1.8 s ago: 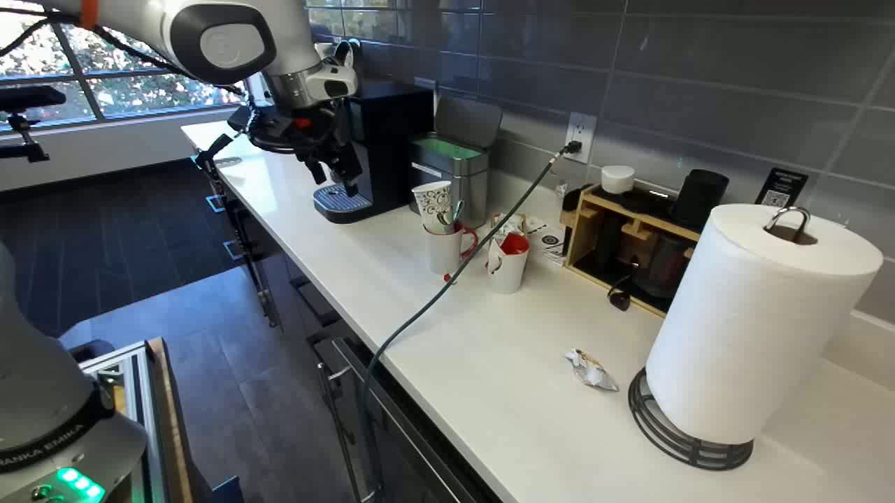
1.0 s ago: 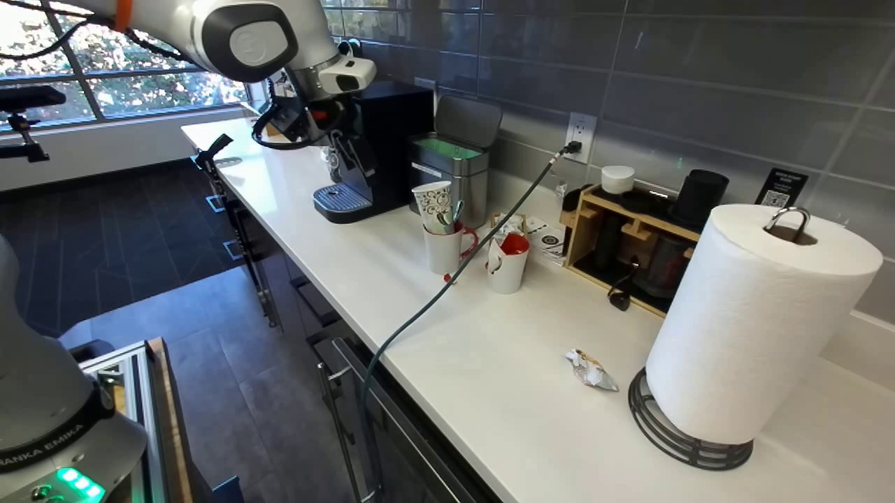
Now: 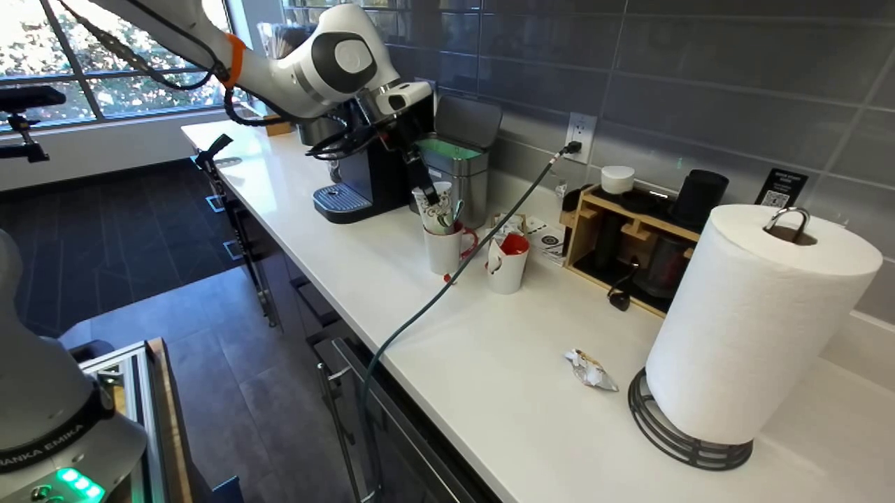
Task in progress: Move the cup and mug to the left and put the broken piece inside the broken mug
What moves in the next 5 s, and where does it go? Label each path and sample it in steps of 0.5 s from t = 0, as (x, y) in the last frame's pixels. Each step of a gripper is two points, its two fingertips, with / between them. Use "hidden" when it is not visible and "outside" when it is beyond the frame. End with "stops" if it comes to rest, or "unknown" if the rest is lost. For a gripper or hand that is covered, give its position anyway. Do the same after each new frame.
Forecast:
patterned paper cup: (435, 208) (432, 208) (424, 180) (408, 148) (367, 166) (371, 178) (376, 190) (380, 201) stops
gripper: (437, 202)/(434, 195) (432, 200)/(432, 199) (431, 182)/(431, 181) (406, 134)/(406, 133) (364, 158)/(364, 158) (372, 189)/(372, 189) (375, 197)/(375, 196) (382, 193)/(382, 190) (385, 184)/(383, 171) (396, 171)/(388, 162) (414, 222)/(416, 209)

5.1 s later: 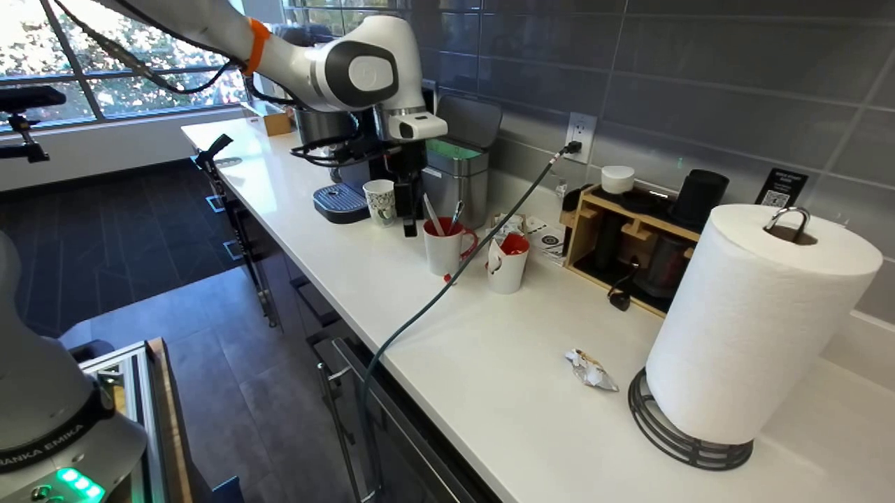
white mug with red handle and utensils: (446, 247) (446, 247) (446, 247) (446, 247) (440, 244) (412, 219) (387, 205) (392, 212) (398, 220) stops
gripper: (413, 236)/(420, 221) (416, 243)/(433, 223) (422, 252)/(439, 233) (428, 254)/(434, 246) (432, 248)/(434, 246) (405, 213)/(406, 211) (387, 205)/(387, 203) (394, 217)/(394, 215) (399, 224)/(399, 222) (398, 225)/(398, 223) (400, 218)/(401, 209)

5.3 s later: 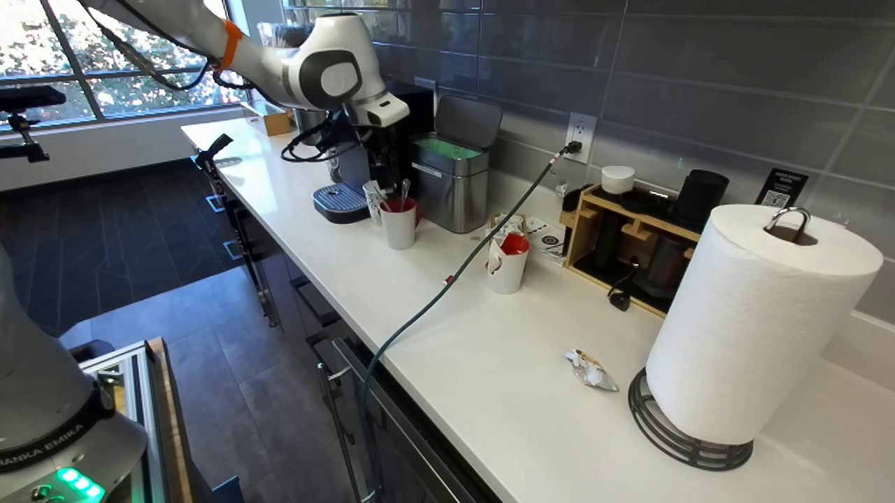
gripper: (395, 200)/(397, 184) (400, 194)/(388, 178) (406, 223)/(384, 205) (424, 224)/(399, 207) (446, 259)/(421, 240) (454, 275)/(429, 256) (453, 276)/(428, 257) (463, 288)/(441, 270) (465, 284)/(446, 268) (462, 285)/(445, 273) (456, 285)/(434, 269)

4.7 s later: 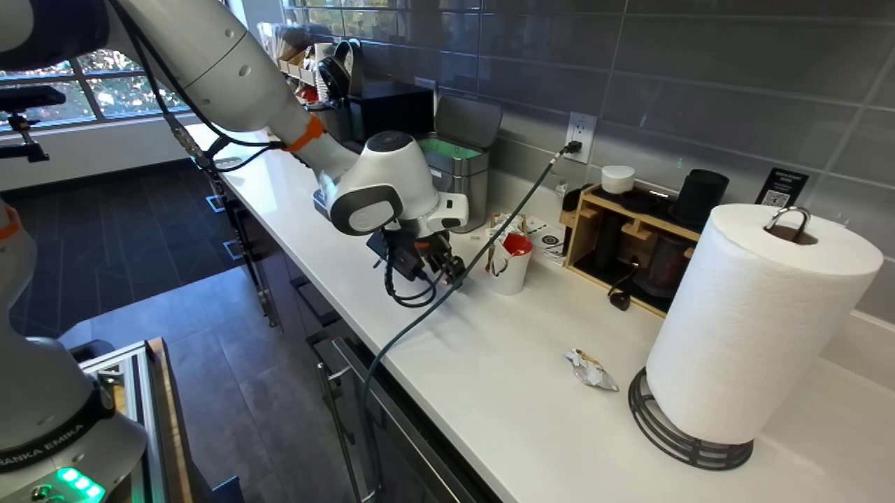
small red mug fragment: (449, 279) (449, 279) (449, 279) (449, 279) (453, 276) (480, 247) (498, 234) stops
gripper: (458, 286)/(438, 272) (457, 284)/(433, 267) (454, 285)/(431, 270) (449, 284)/(441, 279) (451, 280)/(447, 276) (478, 250)/(473, 246) (490, 238)/(484, 237) (492, 239)/(485, 239) (491, 239)/(484, 240) (493, 239)/(487, 243) (499, 235)/(493, 241)

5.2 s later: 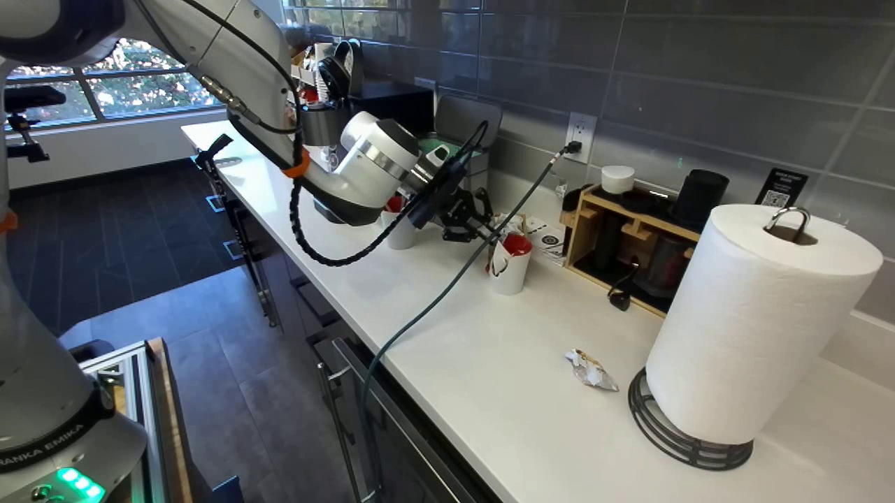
small red mug fragment: (501, 239) (501, 239) (499, 243) (488, 268) hidden (473, 273) (449, 278) stops
gripper: (498, 235)/(493, 241) (499, 232)/(494, 239) (500, 233)/(496, 241) (500, 243)/(496, 250) (505, 240)/(502, 247) (503, 253)/(501, 259) (516, 262)/(509, 273) (512, 257)/(488, 280) (509, 254)/(479, 273) (481, 262)/(443, 268) (470, 261)/(428, 255)

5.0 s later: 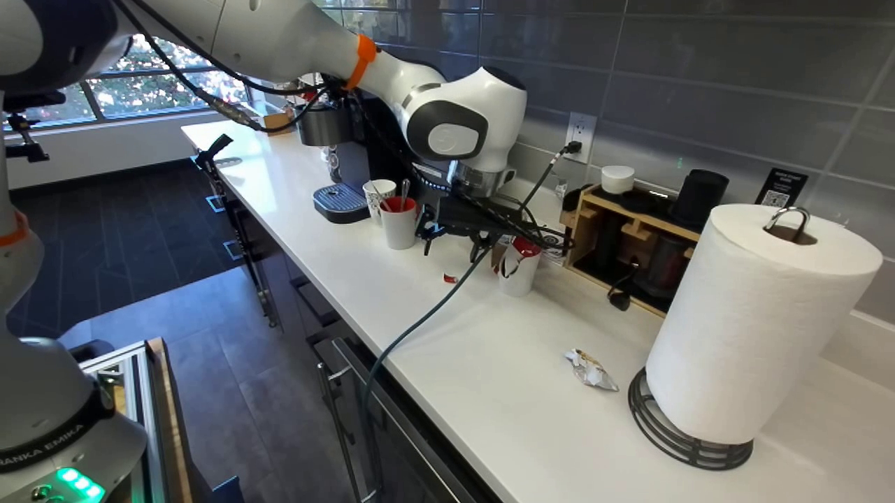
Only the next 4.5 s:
gripper: (470, 261)/(428, 255) (466, 260)/(424, 251) (446, 259)/(408, 245) (440, 264)/(409, 249) (461, 293)/(436, 275) (460, 297)/(438, 277) (435, 294)/(426, 274) (415, 282)/(414, 266) (402, 274)/(405, 253) (405, 270)/(414, 249)

